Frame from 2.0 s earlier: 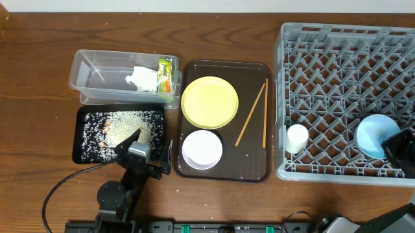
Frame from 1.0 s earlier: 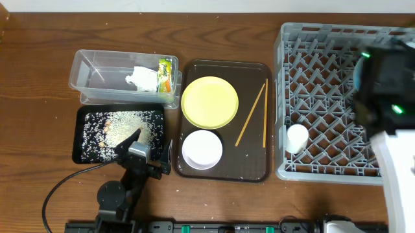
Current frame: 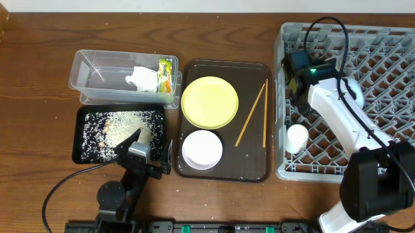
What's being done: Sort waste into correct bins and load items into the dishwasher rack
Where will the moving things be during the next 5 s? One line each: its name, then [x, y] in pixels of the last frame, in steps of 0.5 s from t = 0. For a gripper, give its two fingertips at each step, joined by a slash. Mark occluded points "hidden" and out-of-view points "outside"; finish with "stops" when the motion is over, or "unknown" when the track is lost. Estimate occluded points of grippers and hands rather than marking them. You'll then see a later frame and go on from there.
light blue bowl: [346, 95] hidden [334, 109] [334, 109] hidden [334, 109] stops
pale pink bowl: [202, 150] [202, 150] [202, 150] [214, 142] hidden hidden [398, 94] [390, 98] hidden [368, 115] [368, 115]
yellow plate: [209, 102] [209, 102] [209, 102] [210, 102] [210, 98] [210, 98] [210, 98] [210, 98] [210, 98] [209, 102] [228, 95]
robot's right gripper: [347, 98]/[353, 96] [242, 99]/[256, 97] [211, 143]/[222, 141] [236, 135]/[236, 135] [370, 78]/[370, 78] outside [407, 96]/[407, 96] [358, 99]/[378, 98] [243, 93]/[260, 94] [225, 109]/[239, 111] [244, 105]/[244, 105]

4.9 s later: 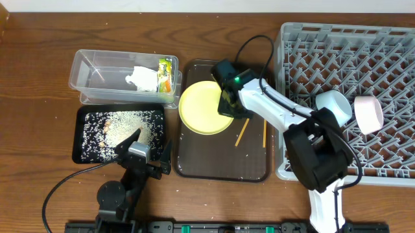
yellow plate: [207, 107] [285, 59] [397, 50] [383, 32] [362, 52] [353, 62] stops
wooden chopstick: [250, 115] [250, 115] [250, 115] [250, 115] [250, 115] [250, 115] [250, 115] [248, 115] [268, 92] [300, 58] [296, 69]
robot's right gripper: [236, 112]/[236, 112] [324, 62]/[324, 62] outside [399, 34]/[399, 34] [357, 39]/[374, 37] [303, 39]/[328, 35] [243, 120]/[258, 120] [243, 124]/[252, 126] [245, 115]/[245, 115] [298, 77]/[298, 77] [273, 96]/[286, 95]

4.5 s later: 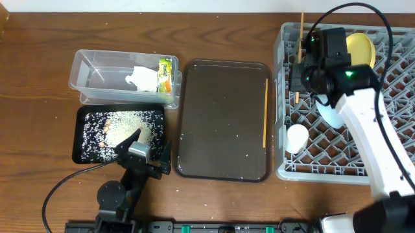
wooden chopstick: [300, 58] [296, 69] [292, 81] [290, 85] stops
wooden chopstick: [265, 113] [265, 113] [265, 113] [266, 112] [267, 106] [267, 78] [298, 80] [292, 85] stops
robot's right gripper: [298, 77]/[298, 77] [273, 96]/[286, 95] [253, 118]/[263, 118] [264, 128]/[272, 127] [265, 126]/[265, 126] [268, 99]/[268, 99] [295, 87]/[306, 88] [293, 74]/[313, 72] [300, 123]/[341, 112] [305, 149]/[346, 140] [315, 146]/[361, 130]

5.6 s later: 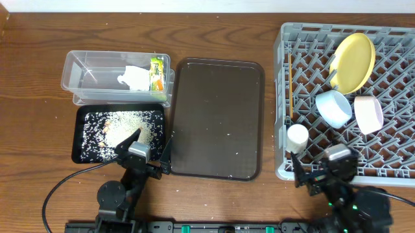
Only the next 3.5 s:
robot's right gripper: [292, 153]/[329, 140] [281, 145]/[314, 133] stops

